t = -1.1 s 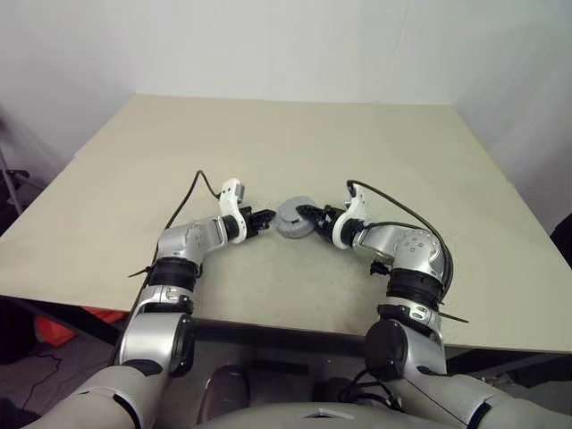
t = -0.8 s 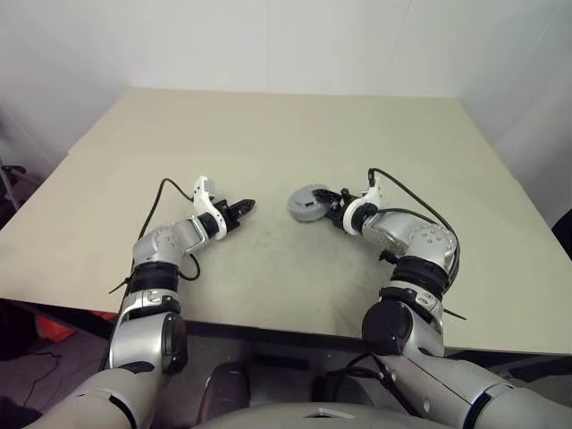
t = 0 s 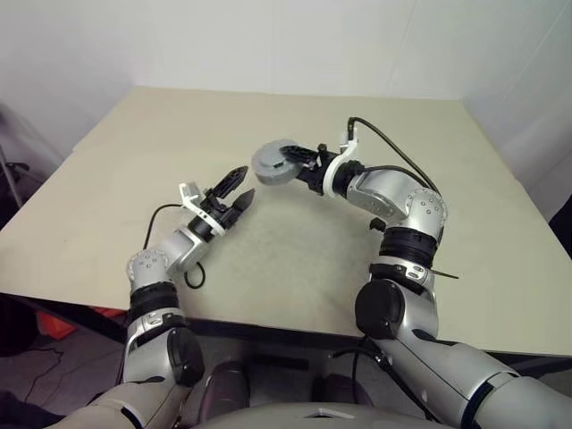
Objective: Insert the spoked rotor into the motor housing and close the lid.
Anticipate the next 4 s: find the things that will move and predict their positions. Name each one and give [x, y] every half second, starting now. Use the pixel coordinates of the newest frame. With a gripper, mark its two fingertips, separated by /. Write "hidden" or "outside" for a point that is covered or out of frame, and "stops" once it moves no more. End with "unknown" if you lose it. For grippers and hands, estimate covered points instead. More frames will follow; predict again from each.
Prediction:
round gray motor housing: [276, 162] [265, 180] [263, 180] [264, 181] [257, 185] [210, 195] [179, 200] stops
left gripper: [248, 166]/[255, 189] [265, 153]/[267, 185] [256, 164]/[262, 189] [253, 169]/[258, 187] [246, 173]/[250, 191] [198, 182]/[203, 200] [155, 183]/[161, 204] [139, 170]/[142, 194] [258, 183]/[281, 199]
right gripper: [279, 149]/[283, 167] [263, 168]/[270, 183] [264, 167]/[270, 183] [263, 169]/[270, 184] [265, 160]/[279, 186] [285, 162]/[297, 182] [288, 168]/[301, 188] [306, 174]/[312, 192] [362, 186]/[340, 208]

